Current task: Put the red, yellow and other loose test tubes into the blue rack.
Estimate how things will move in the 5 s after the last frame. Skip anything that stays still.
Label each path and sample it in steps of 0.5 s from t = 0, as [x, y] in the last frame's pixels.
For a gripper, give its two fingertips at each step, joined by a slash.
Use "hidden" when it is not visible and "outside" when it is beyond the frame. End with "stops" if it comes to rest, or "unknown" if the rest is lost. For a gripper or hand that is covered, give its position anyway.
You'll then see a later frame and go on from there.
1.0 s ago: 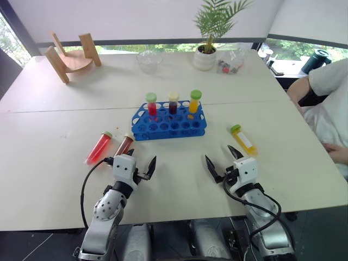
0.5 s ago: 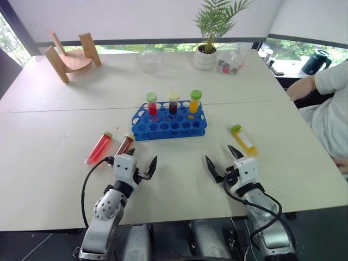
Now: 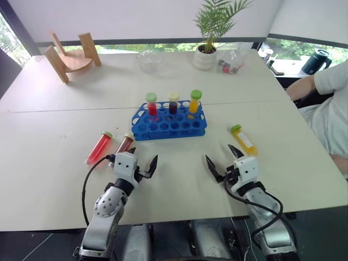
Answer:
yellow test tube with green cap: [244, 140] [245, 140] [238, 129] [216, 99] [200, 96] [195, 107] [193, 117] [193, 117] [194, 117] [196, 117] [197, 117]
brown test tube with cream cap: [121, 150] [121, 151] [120, 152] [120, 152] [118, 152] [115, 152] [115, 152] [115, 152] [126, 136] [140, 116] [154, 95]
left gripper: [136, 147]/[158, 154] [141, 131]/[159, 148] [137, 125]/[150, 149] [132, 121]/[144, 146] [131, 117]/[143, 142] [134, 113]/[146, 138] [132, 114]/[145, 138] [107, 125]/[125, 140] [121, 115]/[136, 126] [138, 100]/[149, 108] [156, 84]/[162, 90]
right gripper: [206, 154]/[228, 144] [218, 136]/[236, 117] [221, 123]/[235, 101] [203, 92]/[218, 81] [192, 86]/[206, 82] [188, 97]/[202, 96] [178, 110]/[199, 101] [205, 144]/[211, 115] [204, 149]/[207, 117] [200, 147]/[206, 114] [197, 145]/[204, 111]

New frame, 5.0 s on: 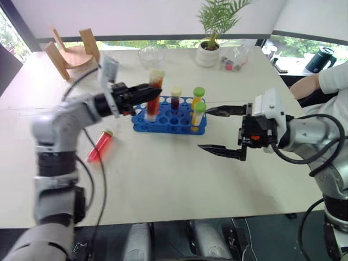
brown test tube with cream cap: [154, 95] [169, 101] [176, 108] [176, 112] [176, 116] stops
red test tube with green cap: [100, 146] [101, 145] [102, 145] [102, 145] [102, 145] [101, 145] [100, 146] [97, 145] [121, 128] [145, 112] [155, 105]
left gripper: [156, 84]/[162, 90] [167, 92]/[176, 98] [172, 99]/[184, 107] [171, 99]/[186, 113] [170, 100]/[188, 118] [151, 103]/[159, 125] [128, 120]/[134, 132] [111, 134]/[114, 138] [127, 115]/[135, 118] [143, 95]/[155, 99] [150, 87]/[164, 91]
right gripper: [197, 145]/[204, 111] [195, 146]/[203, 113] [193, 146]/[202, 113] [192, 147]/[202, 113] [192, 147]/[202, 113] [191, 147]/[201, 113] [189, 146]/[198, 113] [189, 146]/[197, 113] [189, 144]/[198, 112] stops

